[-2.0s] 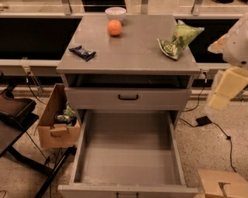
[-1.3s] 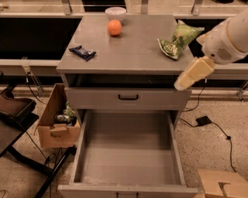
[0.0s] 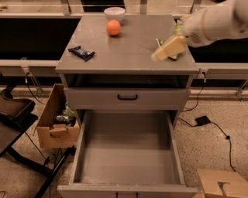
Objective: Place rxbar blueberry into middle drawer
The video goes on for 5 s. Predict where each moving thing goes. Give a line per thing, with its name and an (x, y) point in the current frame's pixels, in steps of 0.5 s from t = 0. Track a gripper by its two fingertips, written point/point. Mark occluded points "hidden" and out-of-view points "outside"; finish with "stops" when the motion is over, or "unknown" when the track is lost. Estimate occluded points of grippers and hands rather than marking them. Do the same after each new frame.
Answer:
robot gripper: (153, 59)/(182, 19) (130, 52)/(156, 18) (108, 49)/(131, 19) (94, 52)/(116, 21) (84, 52)/(105, 23) (77, 54)/(99, 26) (74, 57)/(96, 30) (76, 58)/(98, 32) (75, 60)/(97, 35) (74, 62)/(96, 38) (73, 63)/(95, 38)

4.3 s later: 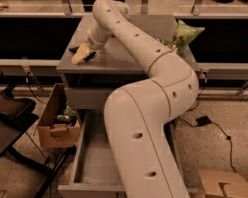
dark blue snack bar: (83, 53) (83, 53) (83, 53) (83, 53) (83, 53) (83, 53) (83, 52) (87, 46) (102, 53) (122, 68) (143, 82)
robot gripper: (74, 62)/(96, 38) (73, 63)/(96, 38) (74, 62)/(95, 38) (74, 62)/(95, 38) (74, 62)/(95, 38) (75, 60)/(92, 41) (81, 56)/(85, 50) (85, 49)/(88, 44) (100, 57)/(103, 52) (120, 71)/(123, 66) (141, 86)/(143, 80)

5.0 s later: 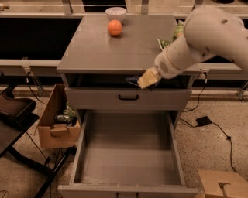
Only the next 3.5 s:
dark blue snack bar: (143, 82) (150, 100) (141, 120) (142, 124) (138, 128) (135, 140) (132, 150) (130, 151)
robot gripper: (141, 86)/(143, 80) (148, 104)/(151, 98) (140, 124)/(142, 118) (141, 127)/(143, 122) (137, 132)/(139, 126) (134, 143)/(136, 138) (132, 153)/(134, 148) (130, 155)/(136, 147)

